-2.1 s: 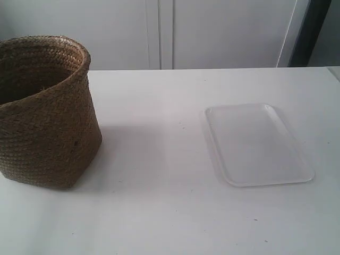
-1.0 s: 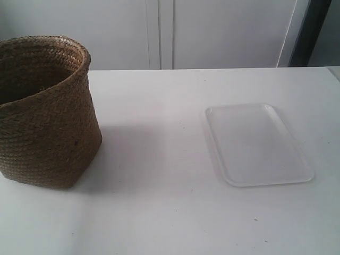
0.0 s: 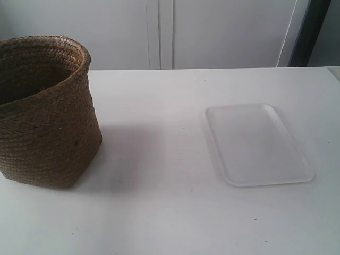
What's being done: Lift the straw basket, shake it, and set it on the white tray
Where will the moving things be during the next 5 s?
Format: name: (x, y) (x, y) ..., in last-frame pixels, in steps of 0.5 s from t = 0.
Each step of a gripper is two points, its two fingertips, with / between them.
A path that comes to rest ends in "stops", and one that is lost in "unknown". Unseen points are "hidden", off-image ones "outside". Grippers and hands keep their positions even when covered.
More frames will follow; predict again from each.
straw basket: (46, 110) (46, 110) (46, 110) (53, 111) (58, 112) (59, 112) (61, 112) (74, 121) (97, 139) (131, 114) (137, 103)
red cylinder: hidden hidden hidden hidden hidden hidden hidden hidden (81, 175) (129, 112) (122, 113)
red cylinder: hidden hidden hidden hidden hidden hidden hidden hidden (109, 183) (158, 125) (153, 128)
red cylinder: hidden hidden hidden hidden hidden hidden hidden hidden (121, 160) (162, 96) (155, 96)
red cylinder: hidden hidden hidden hidden hidden hidden hidden hidden (148, 155) (193, 95) (186, 111)
red cylinder: hidden hidden hidden hidden hidden hidden hidden hidden (135, 181) (185, 125) (176, 130)
left gripper: outside outside outside (5, 66)/(2, 72) (9, 64)/(4, 72) (11, 63)/(5, 72) (16, 60)/(9, 77) (22, 84)/(13, 103) (24, 131)/(15, 146) (35, 121)/(23, 139) (37, 92)/(26, 108)
right gripper: outside outside outside (234, 72)/(231, 85) (146, 41)/(148, 51) (106, 48)/(113, 56) (99, 60)/(105, 72) (124, 76)/(125, 95) (173, 106)/(167, 131) (231, 83)/(254, 114) (242, 62)/(258, 87)

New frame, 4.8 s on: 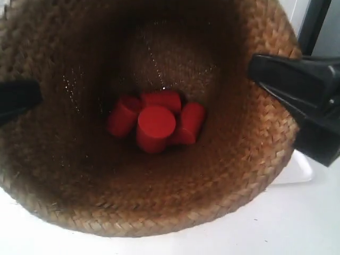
straw basket: (141, 104) (132, 101) (129, 102) (131, 158) (125, 150) (135, 85) (151, 85) (200, 80) (234, 78) (252, 89) (258, 92)
red cylinder: (123, 117) (119, 106) (107, 112) (124, 164) (115, 186) (119, 97) (157, 120) hidden hidden hidden hidden
red cylinder: (155, 129) (151, 125) (140, 131) (143, 193) (148, 202) (158, 88) (184, 106) (211, 126) (224, 133) hidden hidden
red cylinder: (161, 102) (147, 86) (139, 101) (155, 149) (135, 161) (129, 52) (146, 91) (175, 113) (191, 123) hidden hidden
red cylinder: (190, 123) (179, 93) (169, 106) (174, 179) (171, 186) (180, 52) (214, 88) (242, 113) (256, 123) hidden hidden
red cylinder: (177, 137) (173, 121) (171, 129) (179, 155) (157, 177) (161, 113) (187, 128) hidden hidden hidden hidden
left gripper: (41, 92)/(29, 109) (30, 91)/(20, 107) (32, 87)/(21, 105) (56, 157)/(40, 175) (56, 150)/(40, 167) outside (70, 63)/(53, 73) (116, 52)/(104, 75) (157, 40)/(143, 71) (194, 45)/(174, 75) (202, 49)/(185, 75)
right gripper: (250, 67)/(266, 91) (230, 54)/(247, 80) (226, 66)/(242, 90) (219, 139)/(234, 164) (206, 118)/(222, 142) (244, 12)/(260, 33) (237, 12)/(255, 33) (268, 33)/(286, 47) (287, 42)/(305, 52) (317, 47)/(330, 53) (323, 52)/(334, 57)

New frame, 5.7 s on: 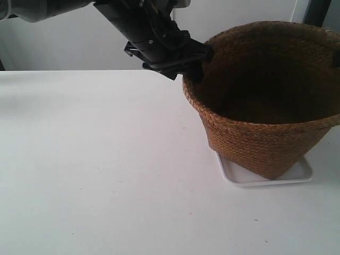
left gripper: (212, 53)/(201, 75) (210, 39)/(202, 61) (188, 6)/(177, 18) outside (7, 36)/(11, 55) (0, 153)/(7, 165) (0, 178)/(19, 190) (2, 201)/(26, 222) outside outside outside
right gripper: (333, 58)/(339, 64) (326, 43)/(337, 55) (325, 3)/(338, 16) outside outside outside outside outside outside outside outside

